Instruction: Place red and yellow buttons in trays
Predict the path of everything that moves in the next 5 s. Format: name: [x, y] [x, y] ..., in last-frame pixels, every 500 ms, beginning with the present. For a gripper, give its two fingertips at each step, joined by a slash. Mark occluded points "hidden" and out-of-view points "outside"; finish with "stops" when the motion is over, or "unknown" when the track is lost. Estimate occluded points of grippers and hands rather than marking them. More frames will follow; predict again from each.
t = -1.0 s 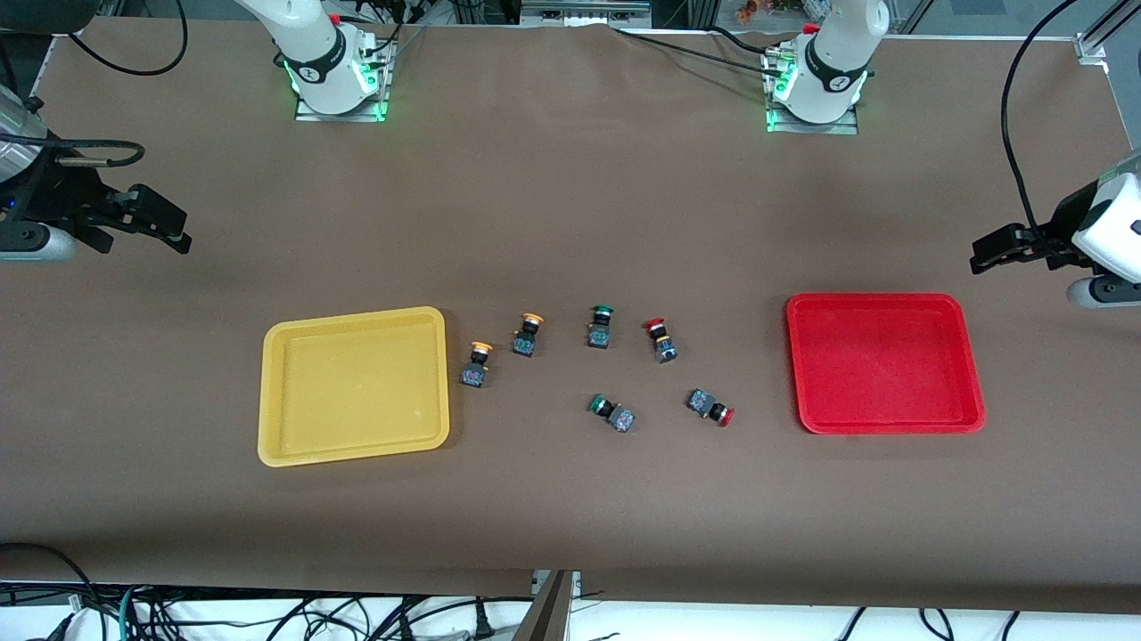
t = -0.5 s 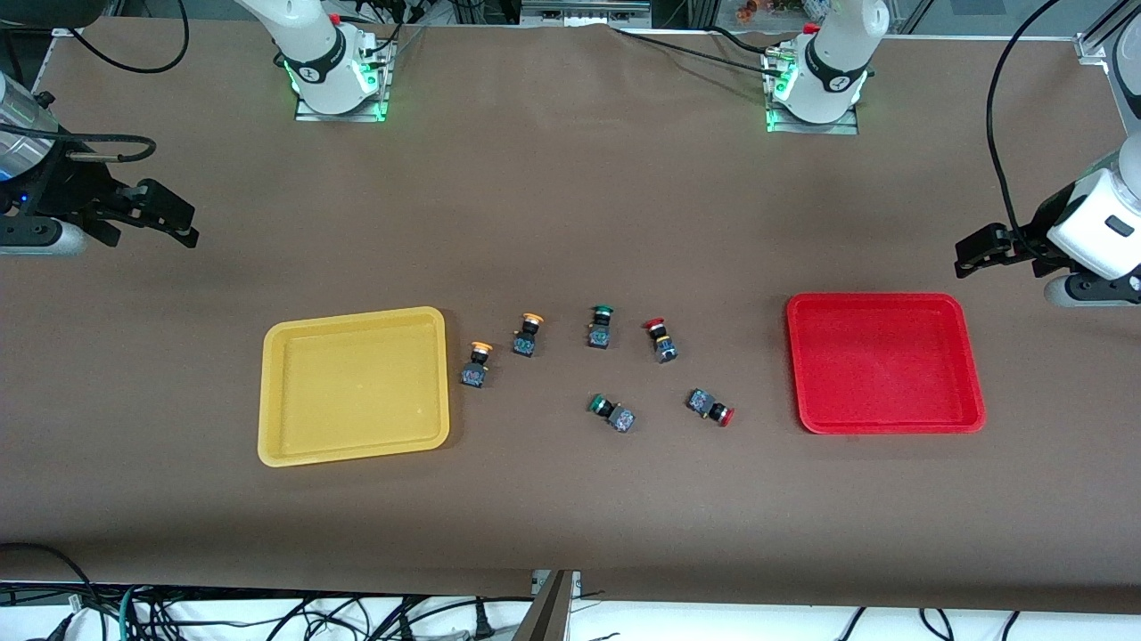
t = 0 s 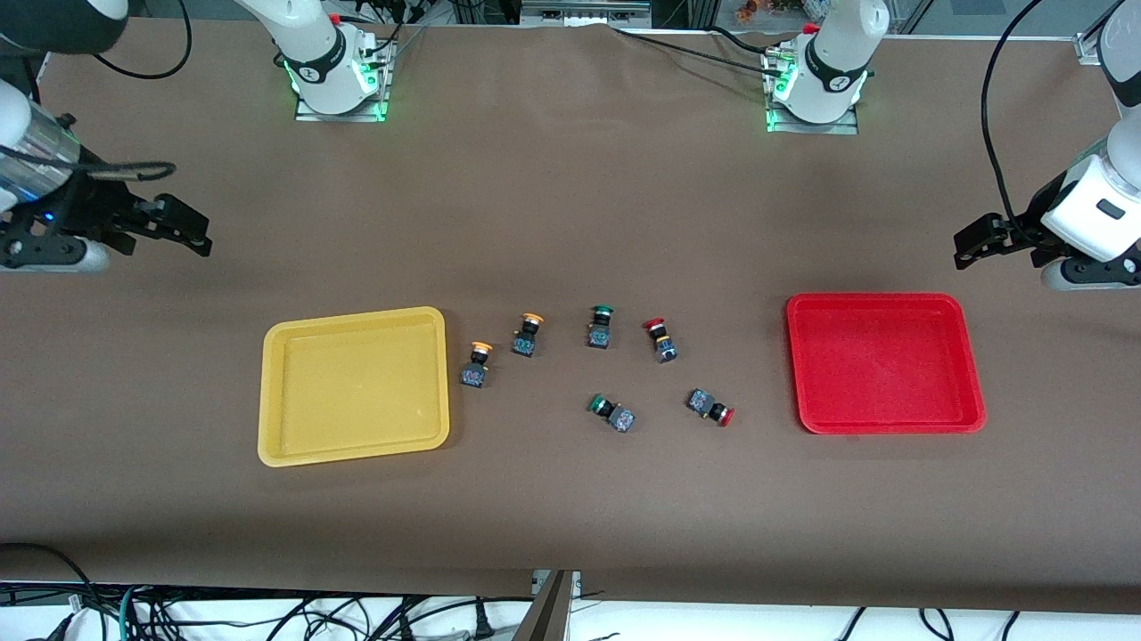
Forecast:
yellow push button: [478, 365] [478, 365] [478, 365] [478, 365] [478, 365] [478, 365] [467, 360] [401, 384] [376, 394] stops
red push button: [710, 408] [710, 408] [710, 408] [710, 408] [726, 404] [778, 393] hidden hidden hidden [840, 340] [840, 340]
robot's left gripper: [958, 263]/[1029, 260] [830, 290]/[891, 300] [746, 418]/[794, 401] [703, 431]/[732, 394] [699, 408]/[718, 388] [756, 394]/[774, 380] [828, 339]/[850, 332] [822, 345]/[857, 335] [735, 359]/[783, 341] [636, 363]/[678, 346] [643, 347]/[686, 332]
robot's right gripper: [139, 251]/[208, 252] [253, 313]/[311, 309] [403, 362]/[453, 364] [443, 369]/[488, 378] [460, 360]/[502, 372] [470, 363]/[492, 369] [460, 360]/[480, 365] [365, 382]/[390, 386] [436, 348]/[478, 367] [513, 337]/[553, 356] [511, 340]/[547, 356]

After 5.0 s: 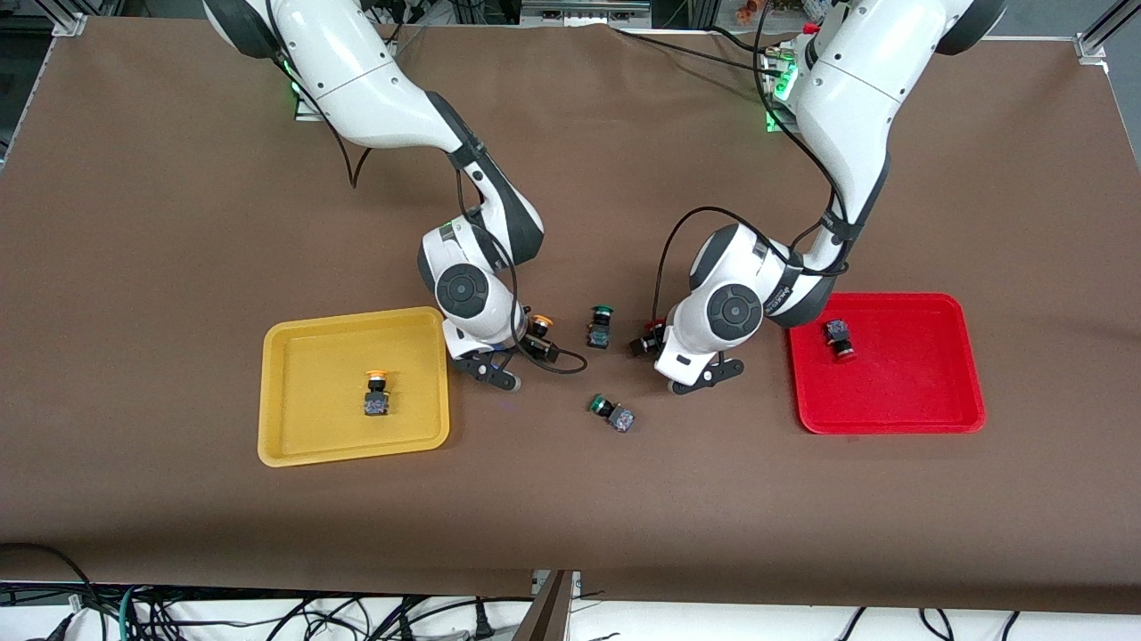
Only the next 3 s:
yellow push button: [533, 335] [497, 335] [408, 369] stops
red push button: [661, 340] [661, 340] hidden [888, 341] [882, 351] stops
robot's left gripper: [643, 347]/[686, 332] [657, 341]/[672, 336] [809, 328]/[828, 327] [880, 333]/[898, 335] [882, 340]/[917, 345] [905, 320]/[974, 330] [1007, 273]/[1088, 284]
robot's right gripper: [511, 340]/[547, 356] [486, 347]/[505, 354] [397, 362]/[423, 369] [367, 353]/[417, 365] [301, 278]/[360, 285] [204, 234]/[266, 235] [212, 232]/[277, 232]

